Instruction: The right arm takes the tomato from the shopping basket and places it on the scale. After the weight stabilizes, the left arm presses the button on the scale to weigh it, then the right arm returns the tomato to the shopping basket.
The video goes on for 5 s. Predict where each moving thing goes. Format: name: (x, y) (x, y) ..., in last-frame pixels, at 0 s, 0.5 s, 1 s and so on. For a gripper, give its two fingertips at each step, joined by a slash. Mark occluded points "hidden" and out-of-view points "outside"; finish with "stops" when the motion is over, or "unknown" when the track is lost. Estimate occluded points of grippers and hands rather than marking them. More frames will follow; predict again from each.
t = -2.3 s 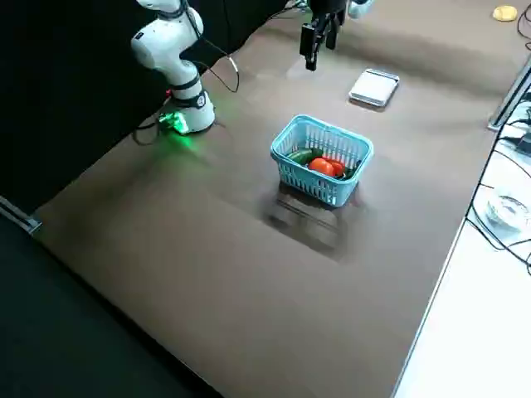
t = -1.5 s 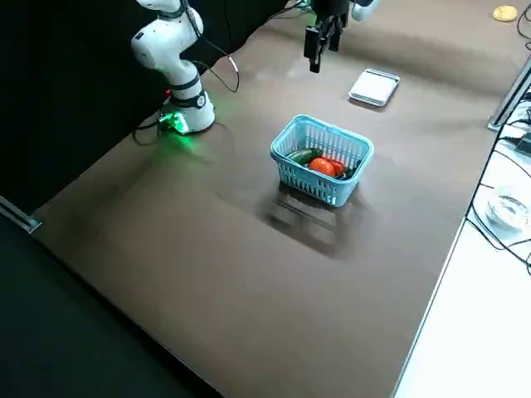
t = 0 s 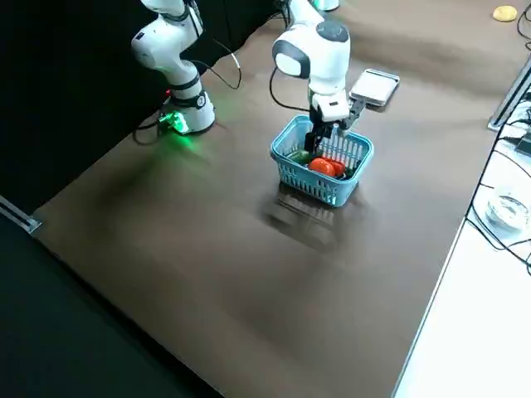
red tomato: (321, 169) (321, 169) (322, 169) (323, 169) (324, 168) (330, 149) (335, 130) (345, 110) (364, 88) (380, 71) (378, 76)
robot's right gripper: (313, 156)/(326, 138) (311, 167)/(325, 150) (311, 175)/(324, 158) (310, 177)/(323, 161) (310, 176)/(322, 162) (313, 173)/(325, 160) (316, 147)/(329, 133) (342, 103)/(352, 87) (367, 83)/(375, 65) stops

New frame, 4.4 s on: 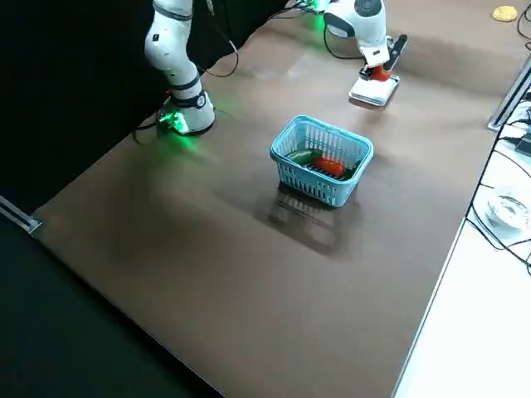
red tomato: (380, 70) (378, 75) (377, 79) (376, 80) (375, 83) stops
robot's right gripper: (370, 78)/(379, 63) (368, 79)/(377, 63) (366, 85)/(375, 70) (367, 86)/(376, 72) (365, 88)/(377, 69) (366, 91)/(379, 72) (368, 98)/(381, 79) (380, 84)/(388, 63) (360, 57)/(371, 37) (339, 64)/(354, 44) (330, 60)/(346, 39)

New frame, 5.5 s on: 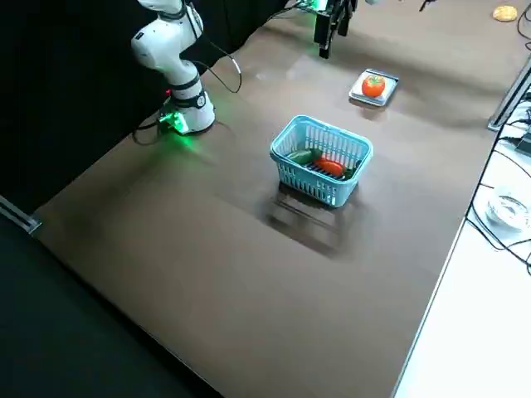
robot's left gripper: outside/(422, 6) (395, 20)/(404, 25) (395, 35)/(395, 35) (385, 58)/(385, 58) (381, 67)/(382, 67) (380, 69)/(380, 70) (380, 71)/(380, 71) (379, 71)/(379, 71) (379, 71)/(379, 71) (393, 55)/(393, 55) (418, 7)/(428, 8)

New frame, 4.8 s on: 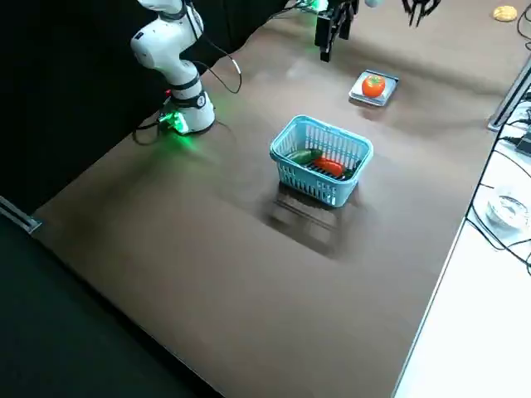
robot's left gripper: (412, 24)/(415, 24) outside outside outside outside outside outside outside outside stops
robot's right gripper: (327, 59)/(343, 38) (327, 58)/(343, 38) (327, 58)/(343, 38) (329, 58)/(345, 38) (329, 59)/(346, 38) (347, 57)/(358, 34) (372, 69)/(384, 42) (368, 84)/(377, 59) (369, 95)/(377, 71) (367, 100)/(373, 77) (367, 98)/(374, 76)

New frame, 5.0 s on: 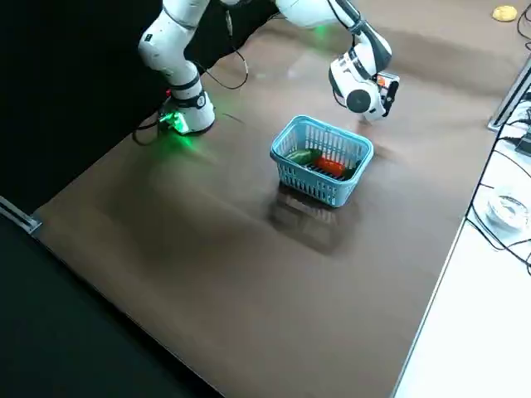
red tomato: (374, 85) (377, 84) (374, 85) (369, 87) (354, 110) (339, 134) (332, 144) (325, 153) (321, 160) (320, 164) (319, 167)
robot's right gripper: (367, 98)/(374, 76) (368, 94)/(373, 78) (378, 90)/(383, 73) (366, 91)/(371, 72) (344, 125)/(348, 109) (329, 137)/(335, 124) (321, 147)/(328, 134) (316, 159)/(323, 147) (315, 161)/(322, 149) (315, 161)/(322, 149) (318, 160)/(326, 146)

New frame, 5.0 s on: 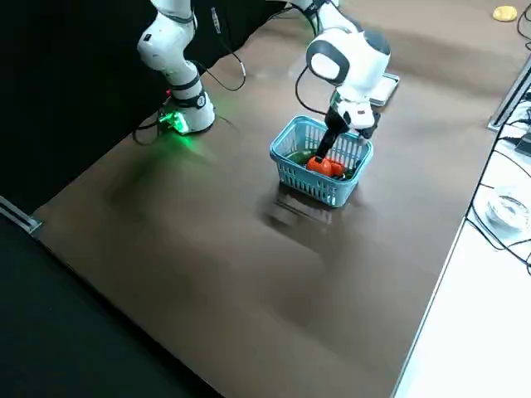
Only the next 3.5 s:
robot's right gripper: (318, 160)/(326, 146) (345, 126)/(356, 108) (332, 90)/(343, 70) (344, 50)/(354, 32) (322, 69)/(335, 49) (326, 66)/(338, 46) (320, 67)/(333, 46) (324, 61)/(337, 41)

